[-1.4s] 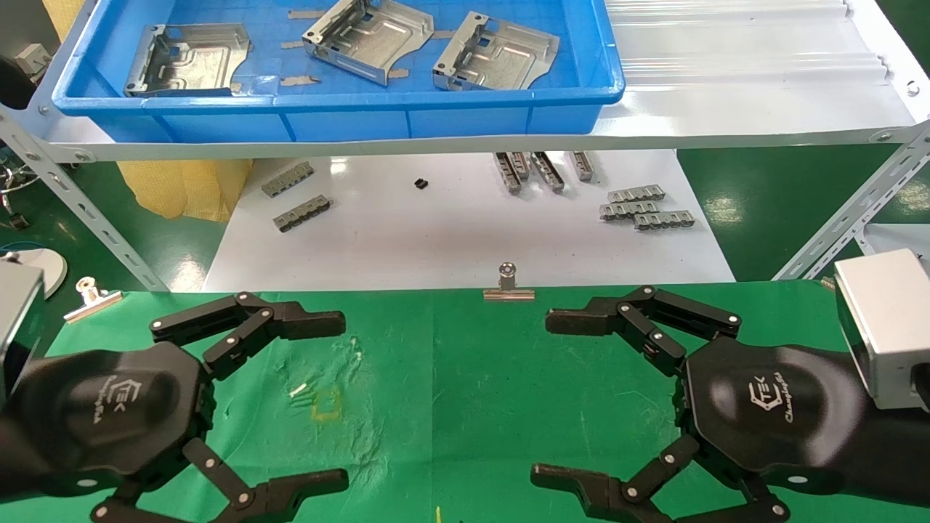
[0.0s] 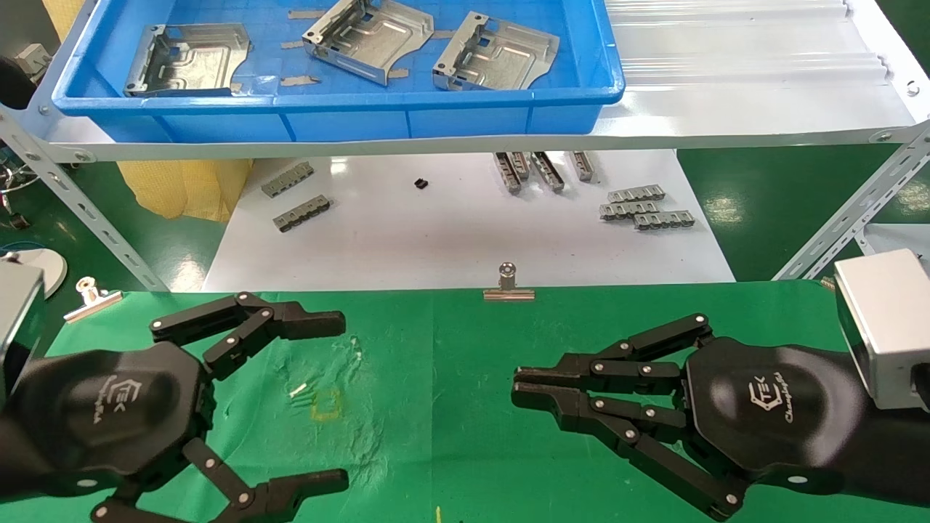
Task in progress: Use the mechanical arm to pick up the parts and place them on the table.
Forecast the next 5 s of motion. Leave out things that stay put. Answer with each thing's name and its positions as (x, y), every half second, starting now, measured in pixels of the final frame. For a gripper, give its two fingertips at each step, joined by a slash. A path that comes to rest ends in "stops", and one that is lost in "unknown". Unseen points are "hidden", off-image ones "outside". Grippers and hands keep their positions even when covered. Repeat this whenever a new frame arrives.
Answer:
stamped metal bracket: (369, 38) (369, 38) (369, 38) (369, 38) (369, 38) (372, 34) (359, 13) (349, 94) (344, 214) (336, 308) (328, 402)
robot's left gripper: (349, 421)/(343, 302) (390, 102)/(351, 38) outside (380, 14)/outside (372, 17)/outside (363, 9)/(348, 2) outside outside (349, 255)/(348, 243) (356, 364)/(357, 353) (355, 367)/(355, 356)
robot's right gripper: (566, 397)/(567, 377) (566, 390)/(566, 383) (566, 390)/(566, 383) (566, 395)/(567, 378) (571, 418)/(572, 359) (583, 444)/(584, 341) (591, 455)/(590, 335) stops

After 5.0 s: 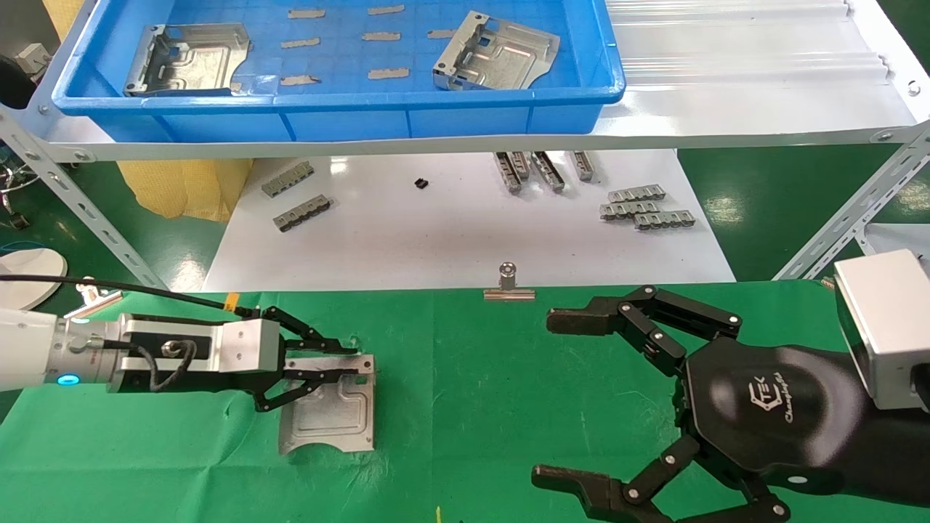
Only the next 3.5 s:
robot's left gripper: (355, 367)/(355, 356) (354, 374)/(351, 350) (344, 378)/(335, 331) (348, 371)/(335, 309) (349, 363)/(334, 292) (346, 378)/(333, 292) (343, 445)/(339, 326) (341, 477)/(341, 343)

